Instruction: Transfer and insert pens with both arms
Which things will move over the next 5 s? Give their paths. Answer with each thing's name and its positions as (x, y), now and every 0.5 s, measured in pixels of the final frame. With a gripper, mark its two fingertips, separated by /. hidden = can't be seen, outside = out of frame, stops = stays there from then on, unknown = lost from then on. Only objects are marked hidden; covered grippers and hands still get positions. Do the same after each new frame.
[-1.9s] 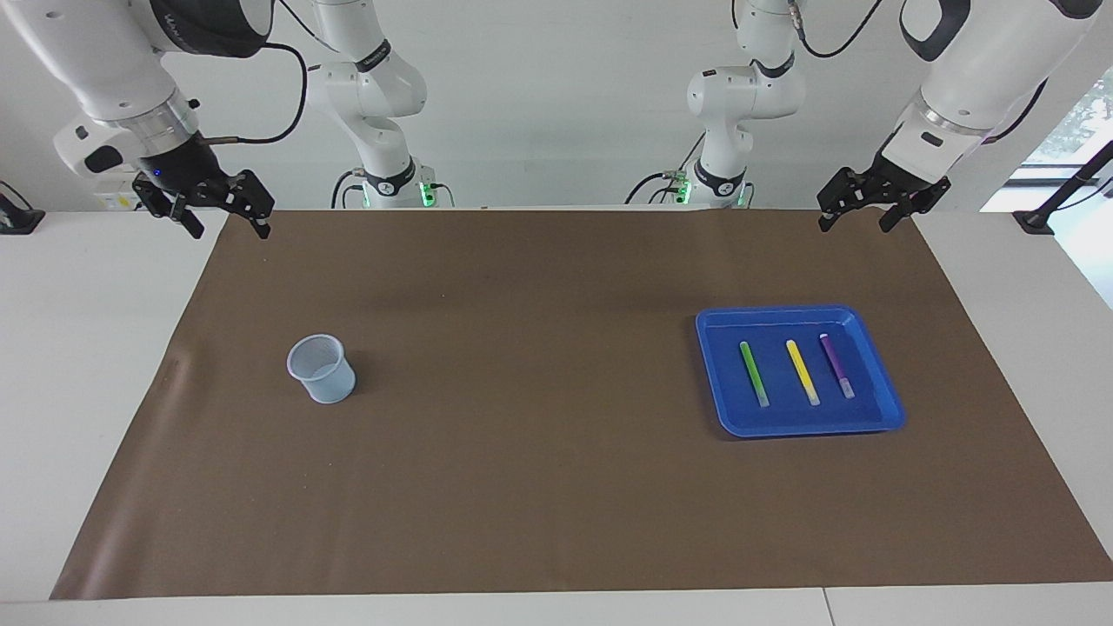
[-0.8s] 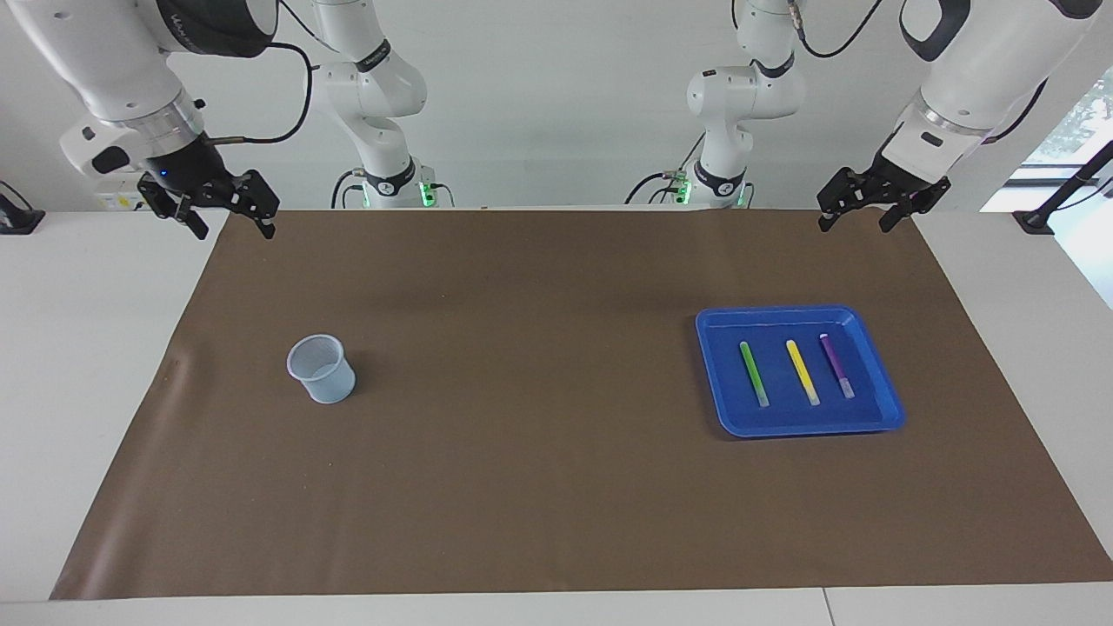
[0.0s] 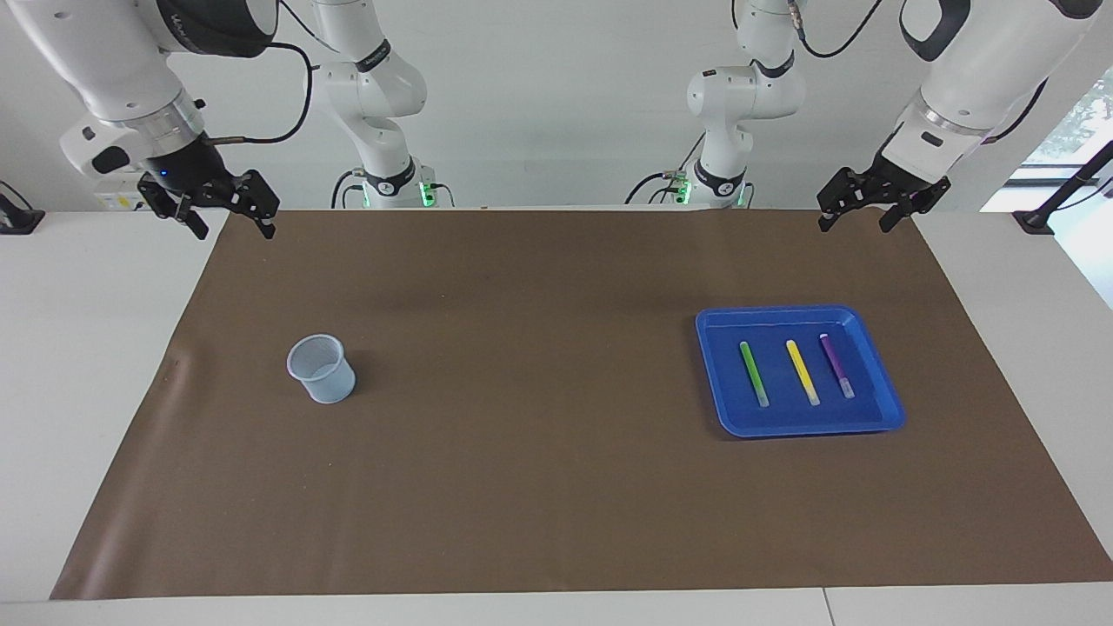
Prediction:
green pen: (755, 374) (755, 374) (755, 374) (755, 374) (755, 374) (755, 373) (765, 367) (738, 338) (633, 318) (545, 303) (512, 286)
robot's left gripper: (826, 227)/(882, 227) (822, 227)/(878, 227) (804, 281)/(858, 281) (763, 351)/(812, 351) (741, 377)/(787, 378) (744, 385)/(767, 386) (761, 379)/(769, 378) (746, 348)/(753, 345) (639, 331)/(643, 325) (547, 315)/(549, 308) (516, 296)/(519, 290)
robot's right gripper: (206, 234)/(268, 234) (207, 234)/(269, 234) (232, 237)/(292, 233) (284, 241)/(338, 229) (328, 241)/(379, 225) (357, 241)/(401, 224) (388, 240)/(428, 223) (392, 239)/(431, 223) (415, 242)/(444, 223) (461, 254)/(485, 234) (470, 270)/(487, 256)

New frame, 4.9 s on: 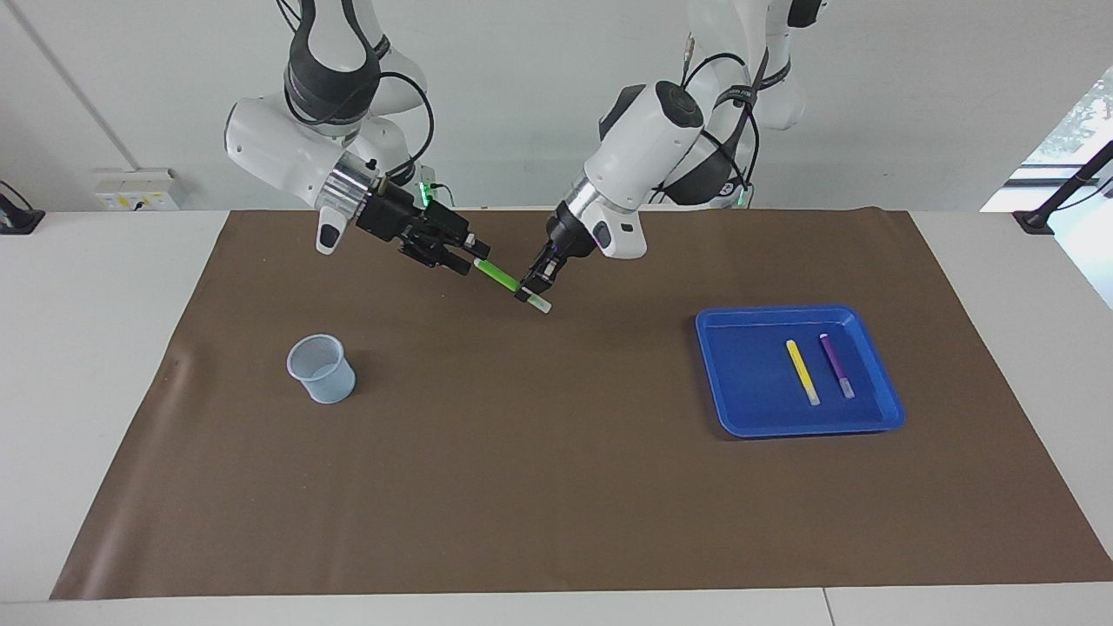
green pen: (513, 287) (503, 283) (500, 284) (501, 286) (497, 287) (450, 290) (349, 307) (305, 330) (304, 346) (312, 352) (319, 354)
robot's left gripper: (520, 298)/(522, 292) (505, 293)/(508, 287) (505, 296)/(508, 291) (508, 298)/(511, 293) (508, 299)/(511, 292) (529, 320)/(545, 292) (613, 339)/(644, 319) (710, 347)/(754, 342) (774, 354)/(821, 356) (780, 375)/(825, 378) (797, 383)/(813, 384)
robot's right gripper: (469, 269)/(487, 254) (477, 268)/(492, 255) (478, 268)/(492, 256) (482, 269)/(487, 266) (482, 269)/(487, 266) (452, 273)/(458, 269) (318, 285)/(329, 282) (284, 321)/(296, 318) (293, 333)/(304, 330) (296, 341)/(306, 338) (305, 340)/(317, 336)

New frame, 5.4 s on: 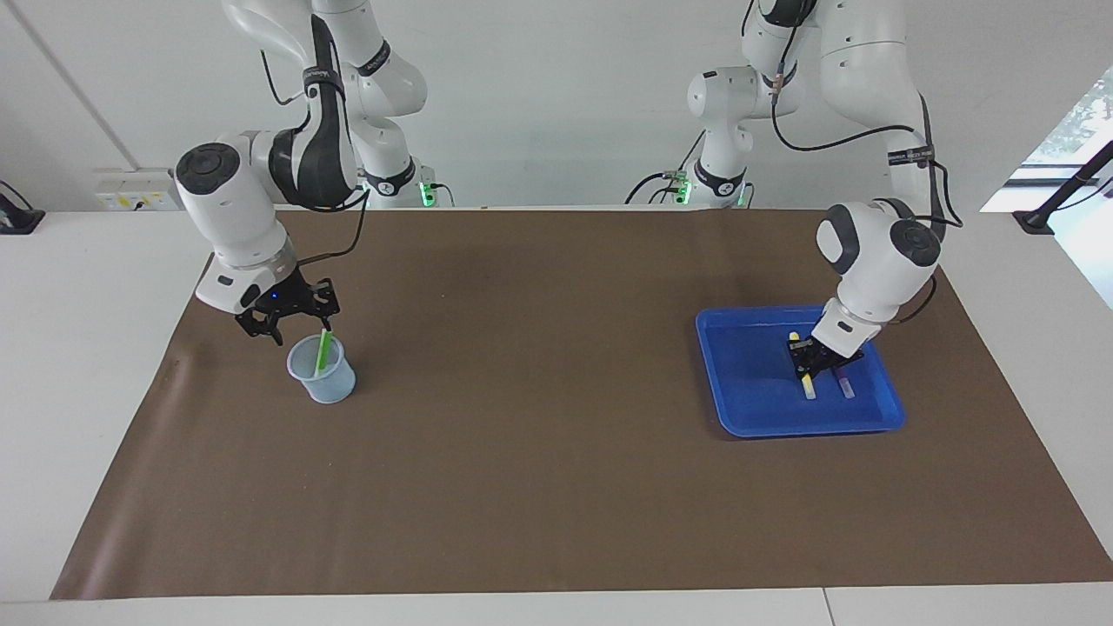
yellow pen: (802, 365) (773, 340) (686, 332) (593, 325) (535, 314) (522, 312) (517, 310) (501, 305) (482, 300) (411, 303) (293, 317)
robot's left gripper: (800, 377)/(807, 377) (773, 353)/(781, 351) (686, 340)/(690, 336) (596, 341)/(598, 335) (540, 325)/(541, 320) (530, 323)/(531, 318) (527, 323)/(528, 318) (527, 324)/(528, 319) (538, 333)/(549, 313) (625, 361)/(656, 341) (746, 365)/(788, 360)
robot's right gripper: (283, 341)/(325, 329) (319, 314)/(365, 294) (382, 294)/(415, 275) (432, 297)/(453, 284) (469, 300)/(492, 289) (488, 298)/(510, 286) (494, 298)/(508, 291) (499, 298)/(504, 296) (498, 298)/(503, 296) (374, 278)/(382, 274) (271, 311)/(282, 307)

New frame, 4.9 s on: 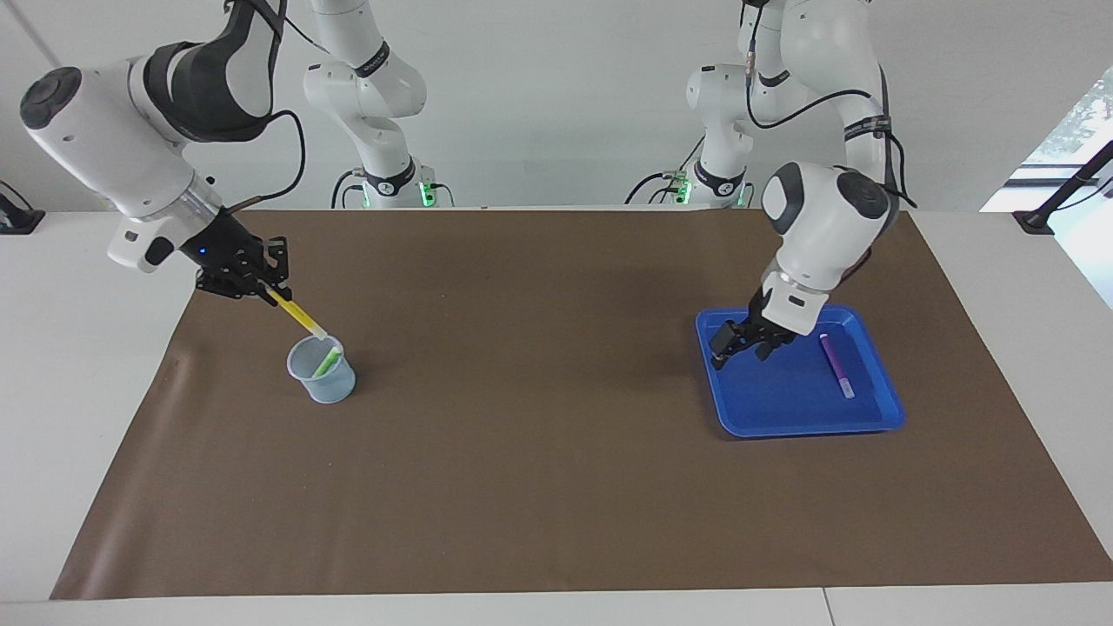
yellow pen: (296, 313) (287, 329) (301, 345) (316, 363) (327, 362) stops
purple pen: (837, 365) (837, 365) (837, 365) (831, 361) (818, 351) (762, 328) (644, 327) (562, 315) (530, 308) (520, 304) (520, 304)
robot's left gripper: (715, 367)/(755, 359) (793, 360)/(839, 361) (815, 368)/(862, 369) (822, 369)/(849, 369) (815, 355)/(823, 354) (760, 334)/(768, 331) (641, 335)/(644, 329) (553, 320)/(554, 314) (522, 312)/(522, 305) stops
robot's right gripper: (277, 301)/(288, 296) (273, 321)/(284, 317) (283, 327)/(294, 322) (268, 321)/(316, 298) (365, 287)/(404, 269) (419, 278)/(456, 267) (456, 285)/(485, 275) (476, 291)/(503, 283) (484, 294)/(507, 288) (490, 294)/(506, 290) (495, 295)/(501, 294)

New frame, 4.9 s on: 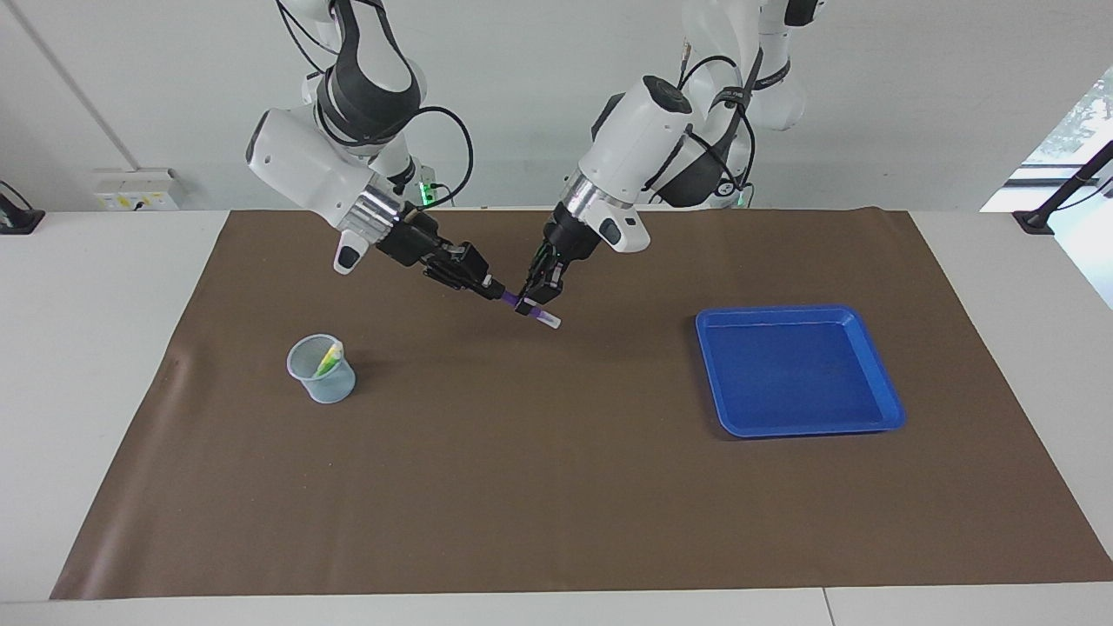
purple pen: (520, 304) (519, 302) (430, 297) (316, 309) (309, 321) (302, 333) (301, 341) (315, 356) stops
robot's left gripper: (521, 312)/(521, 306) (532, 324)/(533, 305) (601, 335)/(626, 309) (724, 336)/(764, 323) (816, 295)/(865, 292) (837, 255)/(892, 253) (827, 233)/(884, 232) (825, 237)/(882, 237) stops
robot's right gripper: (495, 295)/(501, 294) (496, 293)/(502, 292) (403, 285)/(410, 282) (273, 305)/(280, 301) (263, 316)/(270, 313) (268, 332)/(276, 329) (269, 333)/(277, 330) (263, 335)/(280, 327) (232, 319)/(277, 296) (237, 240)/(298, 228) (216, 241)/(280, 236)

